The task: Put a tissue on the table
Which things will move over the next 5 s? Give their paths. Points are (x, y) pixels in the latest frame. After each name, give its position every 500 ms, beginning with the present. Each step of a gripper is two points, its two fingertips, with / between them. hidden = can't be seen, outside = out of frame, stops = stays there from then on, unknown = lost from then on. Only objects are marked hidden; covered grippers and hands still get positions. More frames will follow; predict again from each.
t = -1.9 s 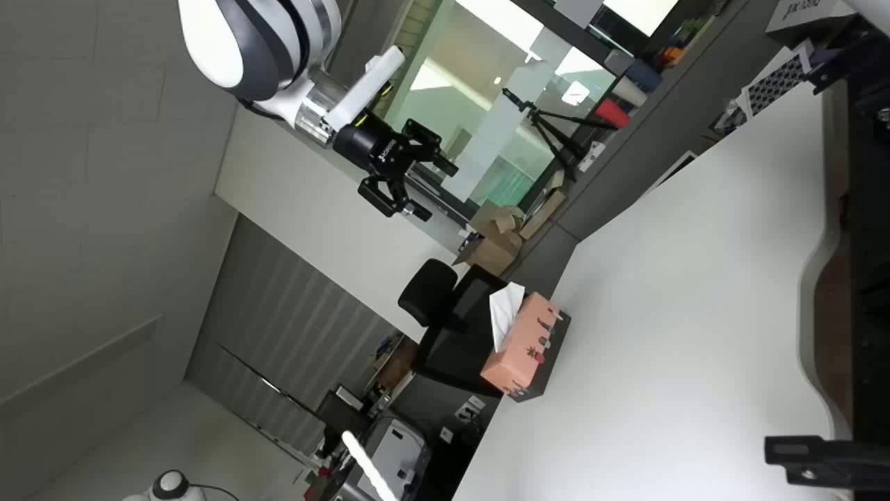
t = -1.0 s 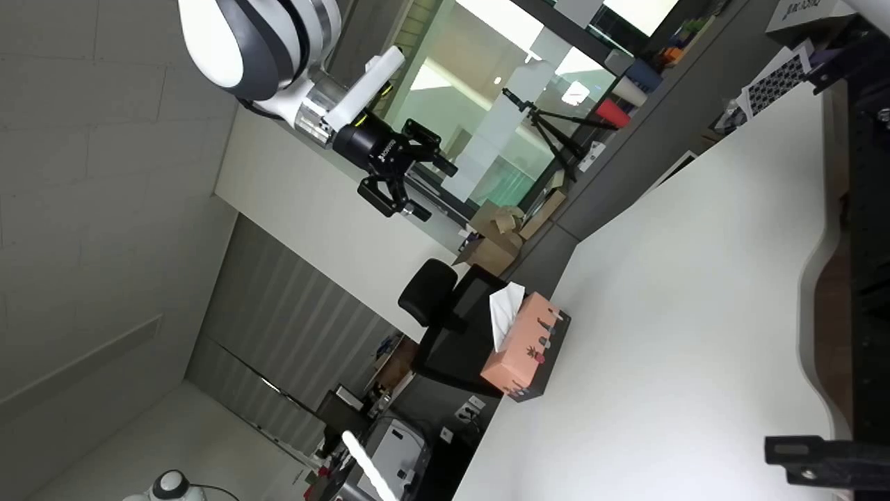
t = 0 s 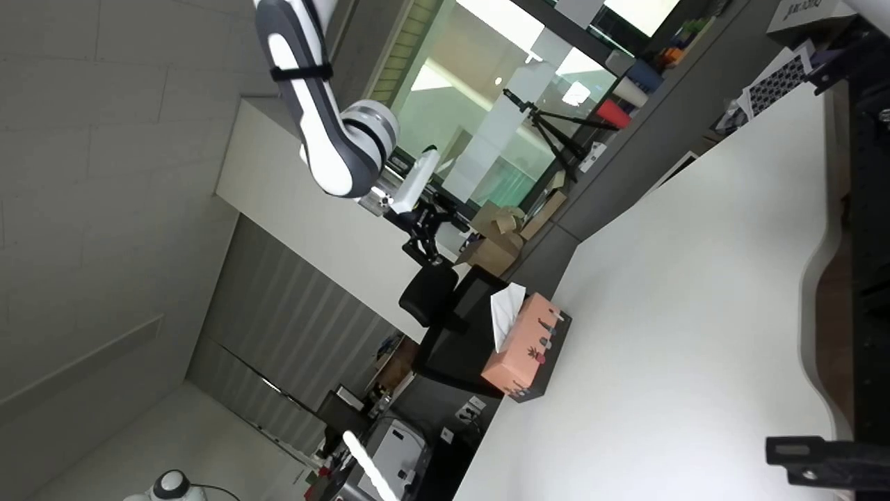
black two-finger gripper: (467, 228)/(449, 264) (469, 236)/(451, 270) (470, 238)/(452, 271) (470, 238)/(452, 271) (472, 246)/(456, 275) (477, 262)/(463, 281) (481, 278)/(470, 286) (486, 287)/(475, 292) (489, 290)/(477, 295) stops

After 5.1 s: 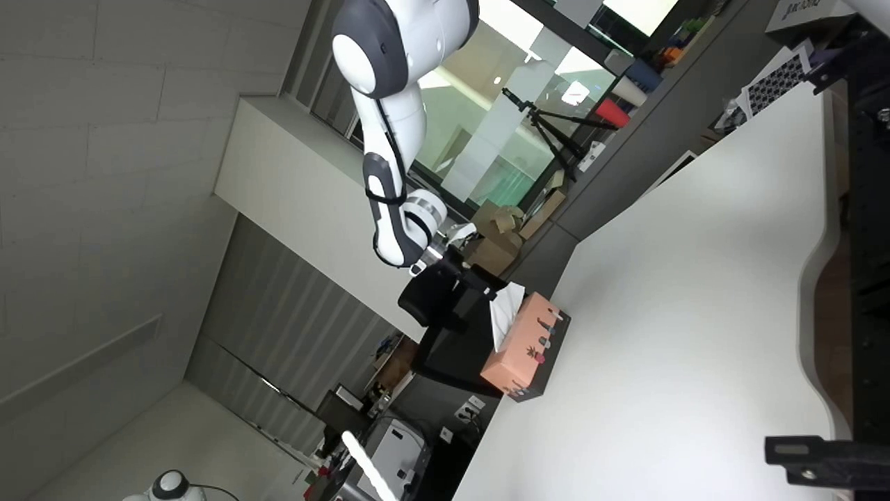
white tissue: (506, 313) (506, 313) (505, 313) (505, 313) (501, 313) (489, 310) (468, 310) (452, 327) (479, 329) (523, 308) (569, 273)
black two-finger gripper: (495, 294)/(481, 296) (507, 294)/(490, 299) (506, 300)/(496, 303) (505, 303)/(500, 306) (498, 299)/(494, 302) (475, 292)/(471, 295) (447, 289)/(443, 292) (438, 298)/(434, 300) (466, 298)/(462, 301) (508, 274)/(505, 279) (547, 242)/(546, 247)

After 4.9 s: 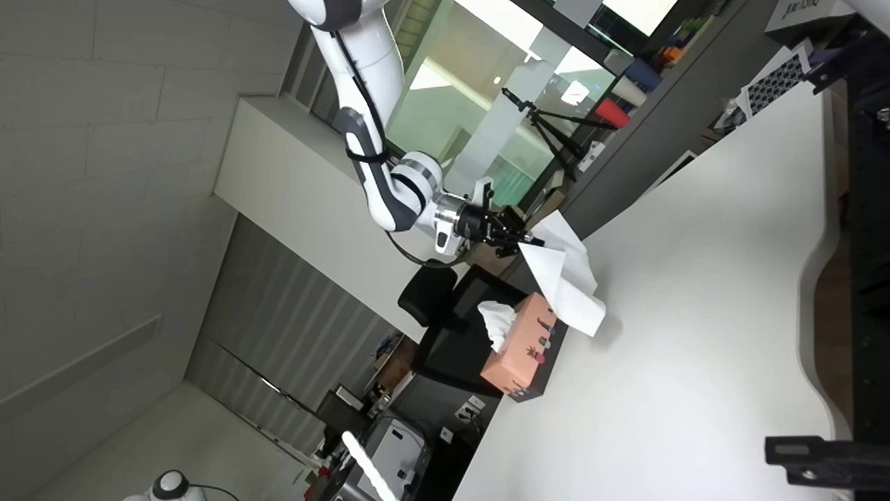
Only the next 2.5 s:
white tissue: (563, 273) (605, 275) (629, 295) (635, 307) stops
black two-finger gripper: (544, 242)/(542, 246) (571, 245)/(570, 249) (590, 265)/(590, 270) (596, 283)/(594, 287) (583, 289)/(575, 299) (565, 291)/(553, 308)

